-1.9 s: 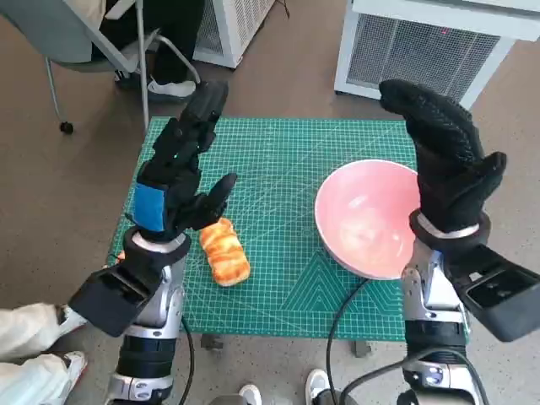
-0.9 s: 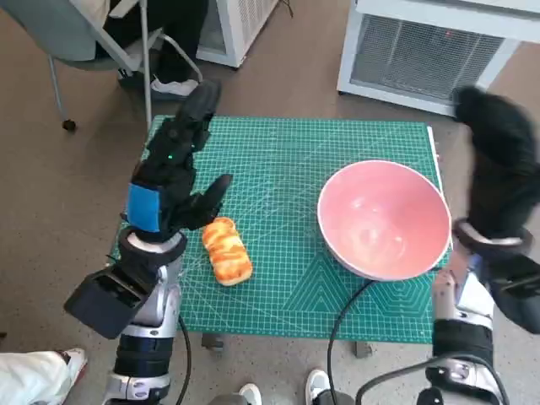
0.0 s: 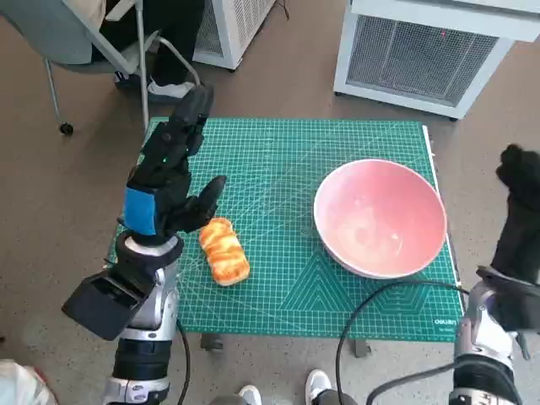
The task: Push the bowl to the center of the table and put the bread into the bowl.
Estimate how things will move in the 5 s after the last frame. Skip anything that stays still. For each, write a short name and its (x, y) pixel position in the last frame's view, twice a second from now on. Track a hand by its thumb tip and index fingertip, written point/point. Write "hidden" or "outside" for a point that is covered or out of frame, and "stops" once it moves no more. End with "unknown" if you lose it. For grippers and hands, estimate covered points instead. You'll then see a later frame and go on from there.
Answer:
pink bowl: (380, 219) (380, 219) (380, 219) (361, 209) (337, 204) (321, 201) (315, 201) stops
left robot hand: (224, 177)/(208, 87) (219, 177)/(204, 86) (214, 176)/(200, 85) (204, 182)/(186, 89) (192, 190)/(171, 98) (190, 209)/(180, 125) (200, 238)/(217, 175) (188, 257)/(229, 213) (191, 258)/(235, 222) (200, 260)/(247, 231) (212, 264)/(256, 241)
right robot hand: (538, 186)/(510, 149) (519, 186)/(486, 158) (498, 186)/(461, 168) (473, 168)/(435, 156) (450, 148)/(411, 138) (433, 132)/(395, 125) (431, 118)/(393, 111) (486, 84)/(433, 53) (508, 104)/(430, 49) (521, 119)/(427, 50) (517, 127)/(422, 58)

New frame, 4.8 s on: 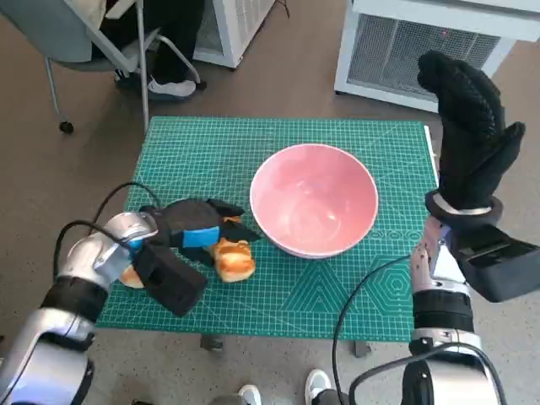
oblong bread loaf: (229, 249) (225, 252) (190, 218) (231, 186) (295, 181) (309, 196) (306, 207) (316, 199) (318, 205) (320, 202) (322, 199)
left robot hand: (213, 262)/(260, 237) (211, 266)/(251, 246) (172, 230)/(215, 204) (210, 198)/(261, 170) (272, 191)/(326, 168) (291, 197)/(341, 170) (272, 198)/(330, 154) (214, 210)/(277, 147) (119, 244)/(169, 172) (112, 277)/(158, 208) (138, 288)/(176, 230)
right robot hand: (521, 125)/(424, 55) (511, 131)/(418, 62) (520, 135)/(424, 65) (522, 136)/(424, 67) (516, 138)/(417, 69) (512, 142)/(412, 71) (513, 149)/(411, 76) (517, 158)/(411, 82) (524, 167)/(412, 87) (522, 167)/(408, 88) (516, 160)/(401, 86)

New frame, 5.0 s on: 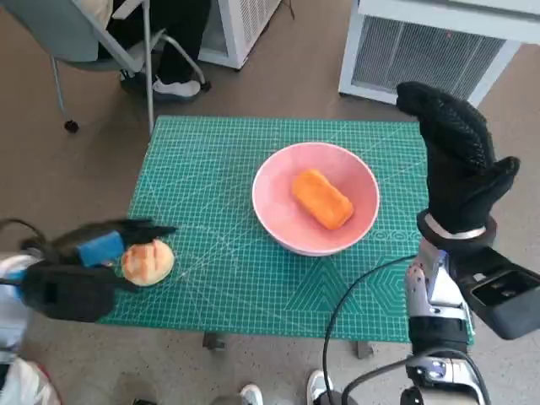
round bread bun: (144, 263) (148, 256) (154, 247) (207, 220) (259, 193) (301, 175) (299, 196) (297, 217) (300, 222) stops
left robot hand: (138, 288)/(176, 230) (154, 278)/(187, 242) (162, 268)/(187, 248) (211, 242)/(239, 224) (261, 216)/(291, 201) (301, 194)/(333, 174) (303, 187)/(333, 130) (305, 180)/(334, 86) (289, 154)/(276, 26) (260, 144)/(237, 19) (251, 143)/(230, 23)
right robot hand: (516, 160)/(401, 86) (524, 155)/(405, 81) (530, 158)/(411, 82) (529, 157)/(409, 80) (529, 155)/(408, 78) (529, 153)/(408, 74) (534, 148)/(415, 67) (538, 143)/(422, 60) (538, 119)/(413, 35) (512, 101)/(390, 28) (507, 99)/(384, 28)

